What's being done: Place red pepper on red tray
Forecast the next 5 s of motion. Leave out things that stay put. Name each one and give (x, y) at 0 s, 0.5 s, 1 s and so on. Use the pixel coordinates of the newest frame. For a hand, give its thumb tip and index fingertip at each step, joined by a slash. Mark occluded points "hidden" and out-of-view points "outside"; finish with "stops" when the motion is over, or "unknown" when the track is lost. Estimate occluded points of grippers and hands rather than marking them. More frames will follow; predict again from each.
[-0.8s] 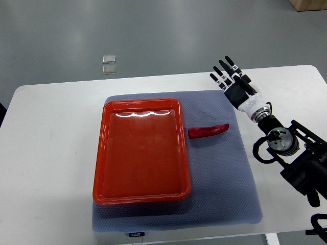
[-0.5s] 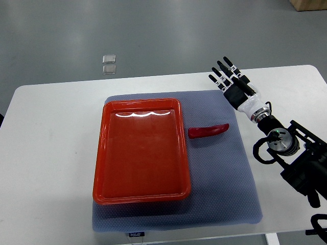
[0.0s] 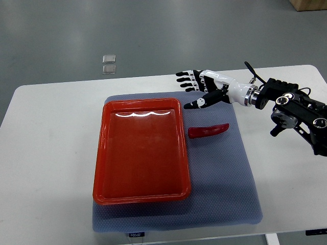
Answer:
red pepper: (208, 131) (208, 131) (208, 131) (208, 131) (208, 134) (213, 114) (181, 106) (154, 124) (136, 144) (136, 147) (135, 150)
black and white robot hand: (184, 107)/(176, 75) (200, 126)/(184, 96) (211, 141)/(190, 115) (208, 141)/(190, 119) (206, 141)/(195, 128) (211, 122)/(201, 109) (178, 114)/(167, 101) (152, 132)/(141, 119) (135, 148)/(124, 134) (139, 136)/(125, 117) (141, 130)/(126, 107)

